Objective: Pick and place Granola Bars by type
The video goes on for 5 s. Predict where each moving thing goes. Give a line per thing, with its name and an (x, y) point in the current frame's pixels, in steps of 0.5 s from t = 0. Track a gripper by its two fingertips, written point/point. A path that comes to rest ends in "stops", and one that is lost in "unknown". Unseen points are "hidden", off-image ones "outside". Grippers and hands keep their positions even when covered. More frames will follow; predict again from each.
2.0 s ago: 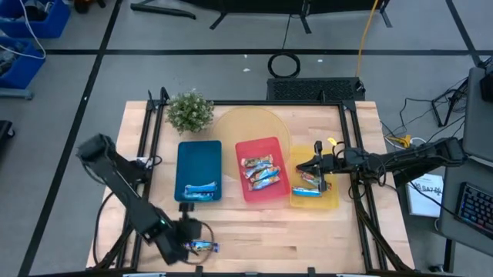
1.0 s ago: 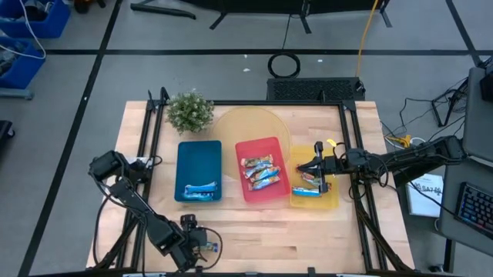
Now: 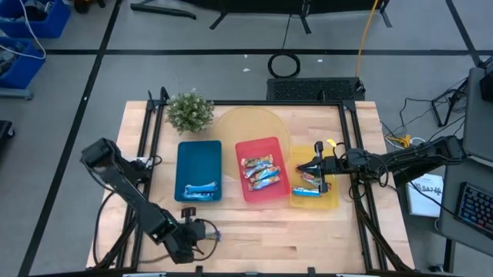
blue and white granola bar: (206, 235) (201, 189) (201, 178) stops
robot's left gripper: (201, 237)/(201, 238) (195, 185)/(196, 186) (196, 180)/(196, 182) (197, 182)/(198, 188) (216, 187)/(215, 191) (200, 173)/(200, 173) (198, 173)/(198, 173) (193, 171)/(193, 171) (190, 171)/(190, 171) (194, 171)/(194, 171) (194, 173)/(194, 173)
robot's right gripper: (297, 168)/(297, 168) (297, 168)/(297, 168) (297, 168)/(297, 168) (296, 165)/(296, 165) (297, 161)/(297, 161) (297, 162)/(297, 162) (299, 157)/(299, 157) (301, 157)/(301, 157) (308, 152)/(308, 152) (314, 152)/(314, 152) (313, 156)/(313, 156)

